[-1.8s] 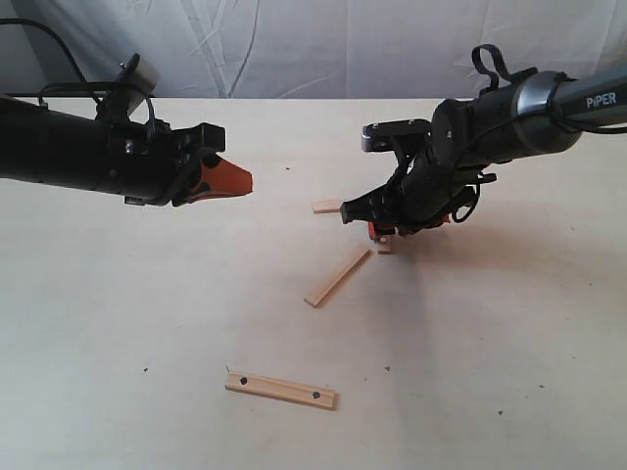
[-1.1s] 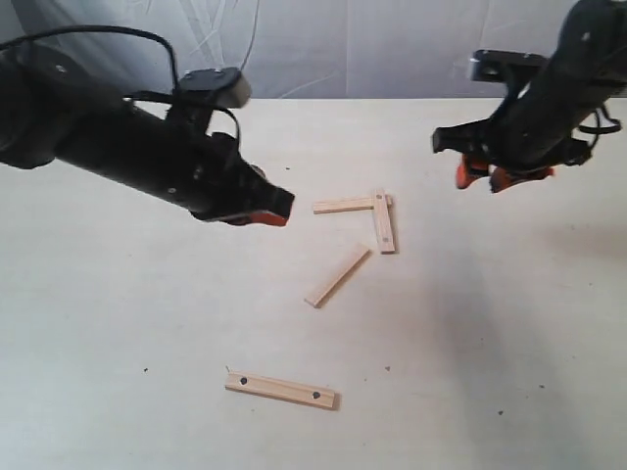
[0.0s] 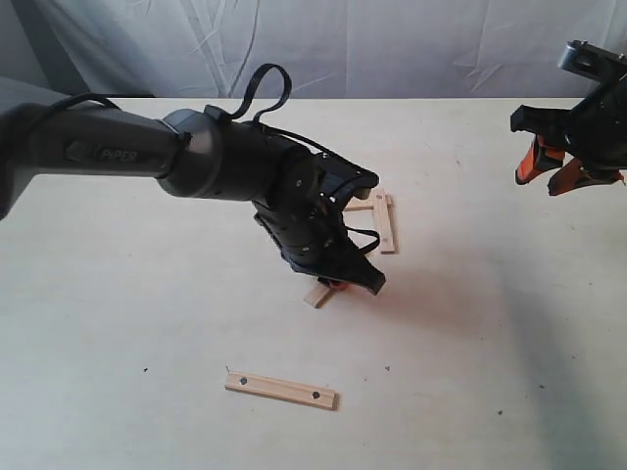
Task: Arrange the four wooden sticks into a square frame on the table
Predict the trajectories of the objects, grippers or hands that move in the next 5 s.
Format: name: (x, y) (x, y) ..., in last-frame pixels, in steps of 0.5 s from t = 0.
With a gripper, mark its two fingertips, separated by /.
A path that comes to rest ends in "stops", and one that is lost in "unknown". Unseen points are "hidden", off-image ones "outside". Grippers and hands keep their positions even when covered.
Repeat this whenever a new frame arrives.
plain wooden stick: (338, 277) (347, 205) (340, 202) (333, 220) (331, 229) hidden hidden hidden hidden hidden (330, 230)
wooden stick with two dark dots: (281, 391) (281, 391) (281, 391) (281, 391) (281, 391) (281, 391) (281, 391) (281, 391) (288, 354) (311, 300) (373, 230)
robot's left gripper: (327, 274)/(353, 289) (347, 214)/(364, 217) (337, 212)/(354, 209) (325, 231)/(341, 226) (319, 233)/(349, 223) (182, 111)/(221, 108) (101, 153)/(140, 148) (117, 144)/(155, 138) stops
robot's right gripper: (516, 178)/(550, 189) (517, 173)/(550, 184) (517, 177)/(551, 187) (517, 174)/(550, 185) (516, 173)/(549, 184) (379, 215)/(407, 213) (268, 378)/(282, 337) (267, 405)/(284, 368) (274, 403)/(283, 384) (307, 307)/(311, 288) (374, 242)/(372, 224)

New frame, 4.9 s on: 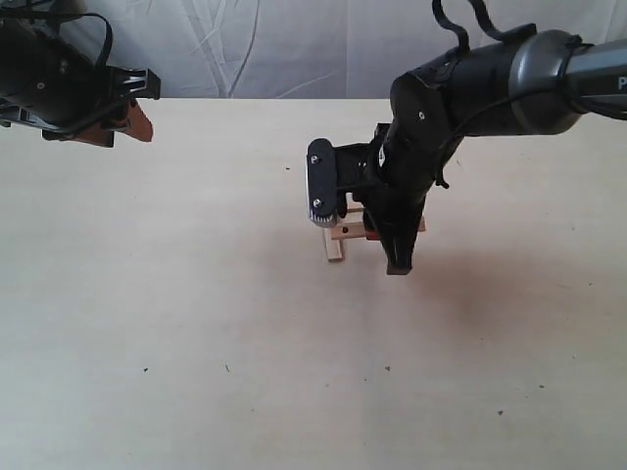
wooden stick with two dark dots: (377, 228) (357, 240) (355, 247) stops
robot's left gripper: (118, 140)/(155, 133) (118, 138)/(155, 131) (118, 135)/(155, 129) (119, 135)/(156, 128) (101, 131)/(102, 131) outside outside outside outside outside outside
robot's right gripper: (372, 239)/(371, 221) (351, 247)/(349, 231) (351, 257)/(349, 241) (344, 252)/(349, 209) (521, 164)/(522, 164) outside outside outside outside stops

